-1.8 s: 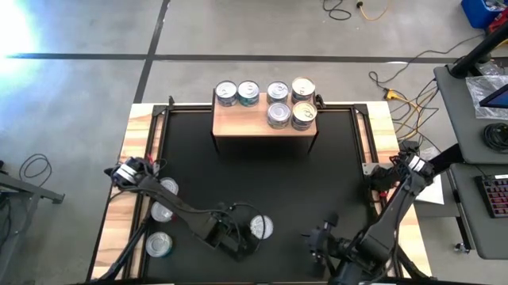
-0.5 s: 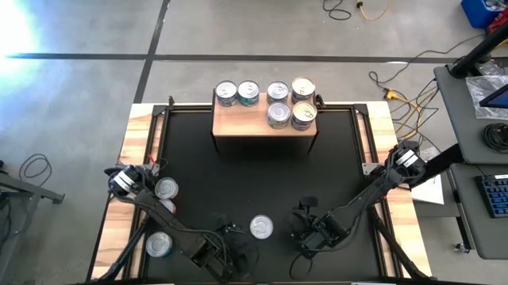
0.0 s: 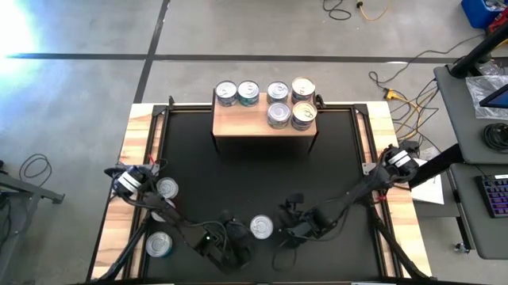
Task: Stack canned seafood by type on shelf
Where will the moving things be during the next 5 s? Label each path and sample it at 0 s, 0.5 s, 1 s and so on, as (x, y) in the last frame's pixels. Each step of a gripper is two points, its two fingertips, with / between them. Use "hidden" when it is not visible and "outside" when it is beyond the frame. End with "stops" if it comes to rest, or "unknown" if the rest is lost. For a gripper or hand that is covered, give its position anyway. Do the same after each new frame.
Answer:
small silver can: (261, 227) (260, 228) (254, 231) (248, 235) (248, 235) (249, 236) (251, 233) (252, 221) (249, 188) (244, 160) (239, 132)
left gripper: (245, 253)/(244, 243) (245, 252)/(244, 241) (240, 254)/(238, 241) (234, 256)/(232, 240) (241, 253)/(237, 233) (248, 250)/(242, 227) (251, 246)/(245, 222) (252, 235)/(247, 210) (248, 201)/(248, 177) (243, 172)/(244, 149) (238, 143)/(240, 122)
right gripper: (281, 230)/(279, 221) (270, 233)/(269, 224) (262, 237)/(260, 226) (253, 240)/(251, 229) (253, 243)/(251, 228) (253, 246)/(251, 228) (255, 244)/(252, 225) (261, 233)/(258, 214) (272, 202)/(269, 184) (261, 172)/(259, 155) (250, 141)/(249, 125)

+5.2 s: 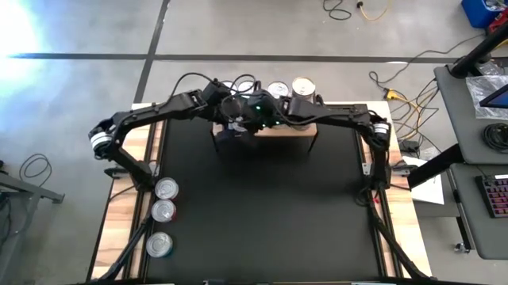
small silver can: (237, 121) (237, 121) (237, 121) (237, 120) (238, 120) (239, 120) (242, 120) (244, 120) (247, 119) (247, 119) (251, 120)
left gripper: (236, 131)/(239, 111) (236, 131)/(239, 111) (236, 131)/(239, 111) (236, 131)/(239, 110) (237, 132)/(239, 111) (237, 133)/(240, 111) (235, 132)/(237, 111) (231, 129)/(233, 109) (226, 127)/(227, 107) (211, 124)/(212, 104) (194, 139)/(196, 120)

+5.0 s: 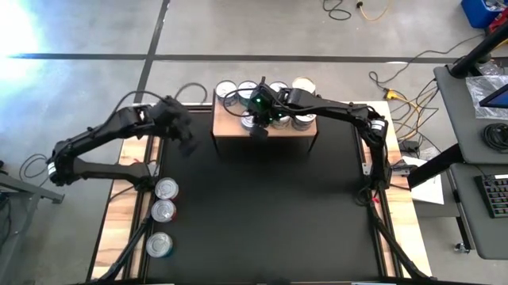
teal-label can: (160, 245) (160, 245) (160, 245) (160, 245) (160, 245) hidden (207, 232) (287, 207) (313, 196) (318, 197) (316, 231)
left gripper: (194, 139)/(196, 120) (179, 162)/(181, 151) (178, 184)/(180, 176) (168, 226)/(171, 219) (173, 252)/(176, 247) (179, 256)/(183, 252) (214, 242)/(216, 237) (247, 225)/(248, 219) (242, 224)/(243, 219) (239, 228)/(240, 223) (236, 233)/(237, 227)
right gripper: (252, 129)/(251, 112) (264, 121)/(263, 105) (268, 136)/(265, 123) (273, 184)/(271, 177) (287, 194)/(286, 187) (301, 194)/(299, 187) (304, 196)/(302, 189) (314, 198)/(312, 191) (334, 201)/(332, 195) (318, 210)/(316, 204) (314, 220)/(311, 215)

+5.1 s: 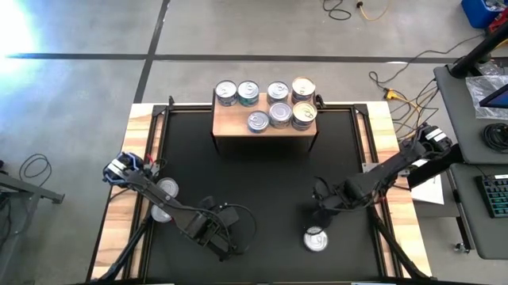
teal-label can: (315, 239) (308, 238) (293, 237) (283, 234) (279, 234) (279, 234) (279, 234) (277, 234) (272, 235) stops
left gripper: (235, 234)/(236, 228) (238, 242)/(239, 237) (240, 240)/(241, 235) (242, 236)/(242, 230) (240, 240)/(241, 233) (237, 250)/(238, 241) (239, 257)/(240, 245) (248, 259)/(248, 243) (261, 256)/(262, 238) (271, 250)/(266, 226) (274, 251)/(270, 226)
right gripper: (314, 222)/(311, 217) (321, 242)/(318, 237) (305, 244)/(302, 238) (296, 241)/(294, 235) (298, 239)/(295, 233) (306, 237)/(303, 231) (312, 242)/(308, 233) (303, 247)/(298, 234) (287, 249)/(284, 230) (286, 249)/(283, 230) (280, 252)/(279, 229)

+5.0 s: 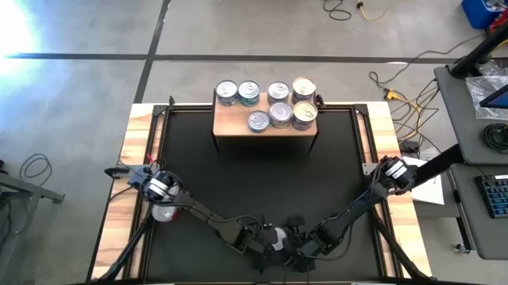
teal-label can: (275, 238) (274, 238) (274, 237) (273, 234) (260, 217) (245, 181) (244, 134) (254, 114) stops
left gripper: (274, 251)/(270, 226) (274, 250)/(270, 226) (273, 250)/(269, 225) (271, 246)/(268, 222) (258, 229)/(259, 205) (243, 193)/(246, 169) (243, 145)/(245, 123) (252, 125)/(255, 103) (257, 127)/(261, 105) stops
right gripper: (280, 252)/(279, 229) (279, 250)/(277, 227) (278, 249)/(276, 225) (278, 246)/(277, 222) (284, 232)/(285, 205) (286, 208)/(288, 182) (275, 162)/(275, 142) (265, 121)/(264, 107) (260, 121)/(258, 107) (255, 123)/(254, 108) (255, 123)/(254, 108)

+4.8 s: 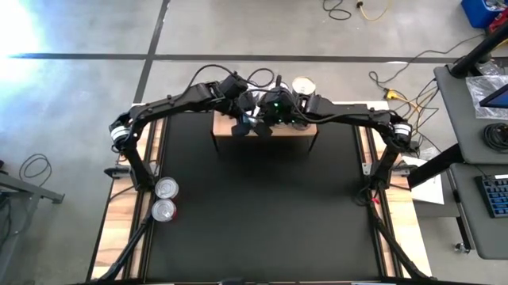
silver pull-tab can: (167, 188) (167, 188) (167, 188) (167, 188) (167, 188) (167, 188) (177, 189) (193, 189) (210, 190) (260, 198) (285, 202)
left gripper: (256, 127)/(260, 105) (256, 127)/(260, 105) (256, 127)/(260, 104) (251, 131)/(255, 108) (227, 150)/(231, 130) (204, 168)/(206, 152) (200, 178)/(202, 165) (208, 183)/(210, 172) (216, 187)/(218, 179) (221, 188)/(222, 183) (216, 198)/(217, 193)
right gripper: (256, 123)/(256, 108) (252, 123)/(252, 108) (254, 124)/(253, 108) (254, 125)/(254, 109) (249, 127)/(252, 112) (243, 130)/(249, 114) (240, 135)/(248, 123) (240, 143)/(248, 134) (240, 151)/(248, 146) (252, 171)/(254, 164) (274, 200)/(273, 188)

